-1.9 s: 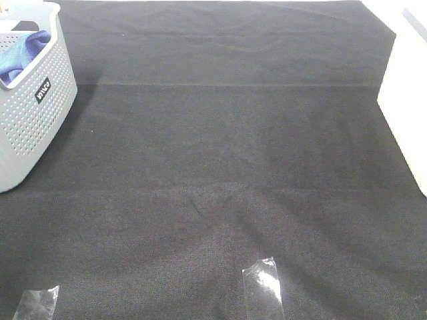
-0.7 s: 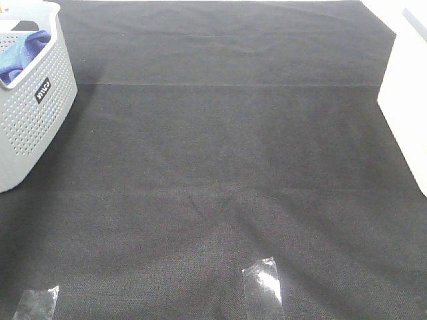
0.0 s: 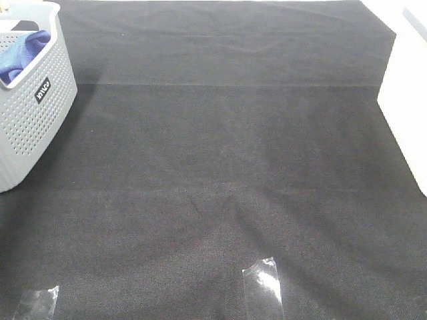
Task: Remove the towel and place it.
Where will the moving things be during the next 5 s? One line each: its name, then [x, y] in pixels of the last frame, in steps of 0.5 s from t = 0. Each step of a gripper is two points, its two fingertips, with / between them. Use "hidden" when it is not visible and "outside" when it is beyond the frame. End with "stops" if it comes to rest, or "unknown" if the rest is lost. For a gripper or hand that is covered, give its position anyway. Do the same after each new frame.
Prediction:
blue towel: [21, 56] [21, 56] [21, 56] [21, 56] [21, 56] [21, 56] [21, 56] [21, 56] [15, 47] [33, 47] [56, 50]

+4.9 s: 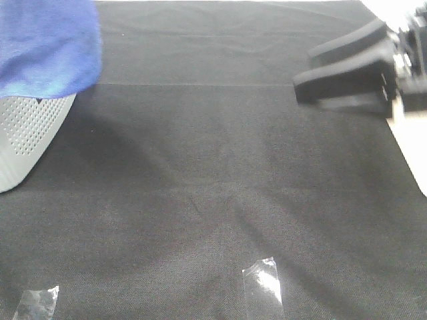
blue towel: [48, 48] [79, 57] [110, 66] [131, 72] [135, 73] [139, 73] [144, 61] [150, 43] [215, 77] [212, 69] [203, 64]
right gripper: [295, 90]/[310, 56] [261, 94]/[275, 57] [227, 97]/[241, 58] [206, 98]/[218, 60] [213, 90]/[218, 66] [219, 83]/[219, 72] outside outside outside outside outside

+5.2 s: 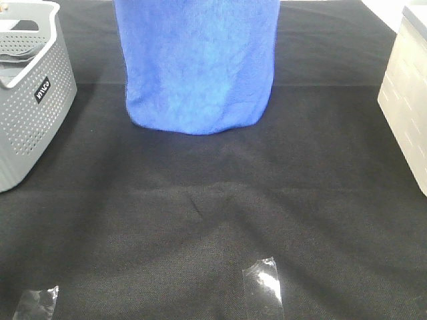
blue towel: [197, 63] [199, 43] [210, 53] [215, 56] [211, 55] [210, 60] [202, 67] [197, 92] [197, 154] [200, 206] [206, 229]
right gripper: outside outside outside outside outside outside outside [355, 38]/[361, 46] [372, 134]/[378, 143] [386, 242]/[391, 249] [392, 316]/[396, 319]

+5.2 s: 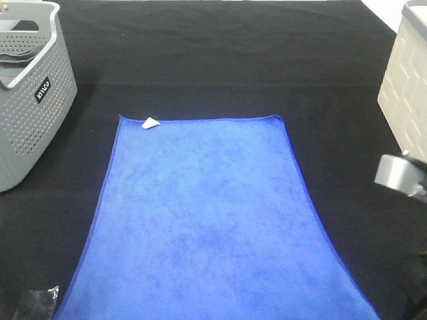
left gripper: outside outside outside outside outside outside [95, 312]/[19, 300] [88, 258]/[14, 246] [72, 179]/[5, 169] [80, 122]/[20, 115] [103, 98]/[48, 95]
right gripper: outside outside outside outside outside outside [350, 270]/[423, 265] [356, 236]/[425, 233] [374, 164]/[426, 165] [375, 106]/[426, 110] [350, 81]/[404, 86]

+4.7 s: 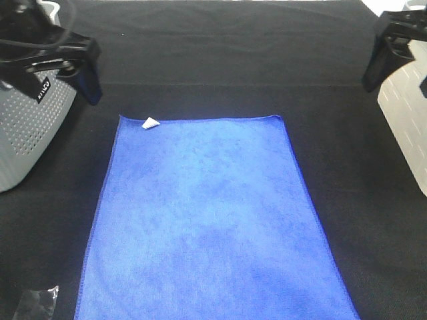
blue towel: [209, 228] [209, 228] [209, 228] [209, 228] [209, 228] [209, 228] [209, 228] [209, 228] [209, 229] [210, 226] [213, 215]
left gripper: [95, 103]/[36, 99] [110, 93]/[59, 92] [127, 112]/[80, 111] [136, 127]/[93, 126] [134, 130]/[92, 130] [137, 131]/[97, 132] [148, 128]/[111, 132] [163, 130]/[126, 132] [150, 136]/[145, 135] [147, 131]/[143, 130] [149, 102]/[145, 102]
right gripper: [367, 90]/[425, 95] [335, 73]/[386, 78] [311, 89]/[356, 95] [293, 106]/[333, 112] [285, 116]/[323, 122] [281, 123]/[317, 128] [260, 127]/[293, 129] [247, 129]/[282, 127] [258, 131]/[263, 130] [263, 127]/[267, 125] [266, 96]/[270, 95]

